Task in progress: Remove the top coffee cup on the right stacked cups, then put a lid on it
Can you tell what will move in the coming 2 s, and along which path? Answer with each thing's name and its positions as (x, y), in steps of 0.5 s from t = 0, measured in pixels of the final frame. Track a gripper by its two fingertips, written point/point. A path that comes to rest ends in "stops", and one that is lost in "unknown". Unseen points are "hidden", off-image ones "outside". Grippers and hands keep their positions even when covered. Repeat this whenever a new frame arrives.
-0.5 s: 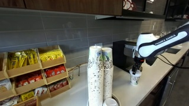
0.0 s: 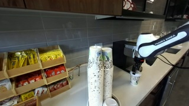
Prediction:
gripper: (138, 70)/(134, 74) (138, 69)/(134, 73) (139, 65)/(135, 70) (147, 63)/(142, 68) (152, 61)/(146, 66)

